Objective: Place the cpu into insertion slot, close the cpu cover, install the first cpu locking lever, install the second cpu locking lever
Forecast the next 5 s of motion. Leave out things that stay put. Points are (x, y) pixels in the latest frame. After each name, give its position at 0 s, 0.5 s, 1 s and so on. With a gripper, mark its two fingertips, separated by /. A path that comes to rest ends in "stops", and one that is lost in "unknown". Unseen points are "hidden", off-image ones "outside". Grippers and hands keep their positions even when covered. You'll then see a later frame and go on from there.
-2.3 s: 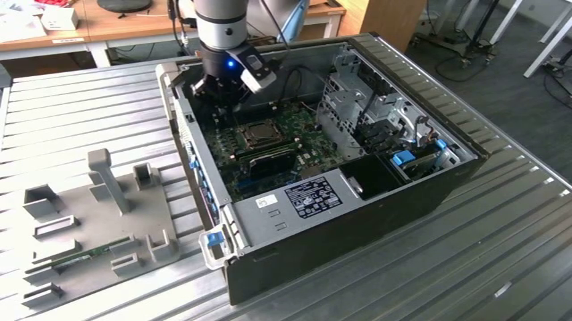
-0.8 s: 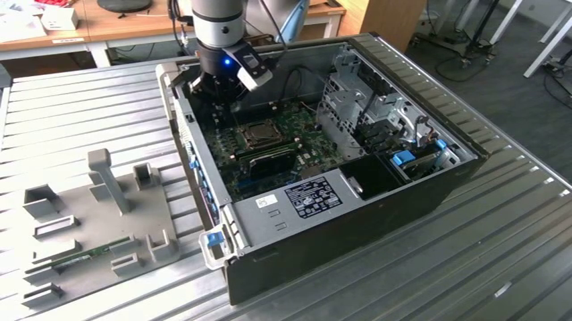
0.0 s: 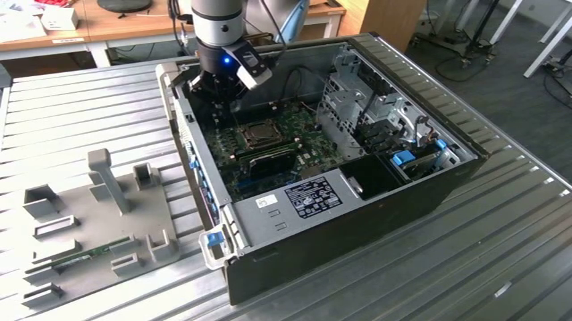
metal cpu locking lever: (235, 115) (235, 115) (235, 115) (235, 115) (235, 115) (237, 115) (241, 115) (245, 115) (249, 115) stops
gripper: (228, 113)/(227, 114) (227, 112)/(227, 112) (227, 112)/(227, 112) (227, 111)/(227, 111) (227, 110)/(227, 110) (230, 109)/(230, 109) (236, 108)/(235, 108) (239, 107)/(239, 107) (240, 107)/(240, 107) (244, 107)/(243, 107) (248, 107)/(248, 107)

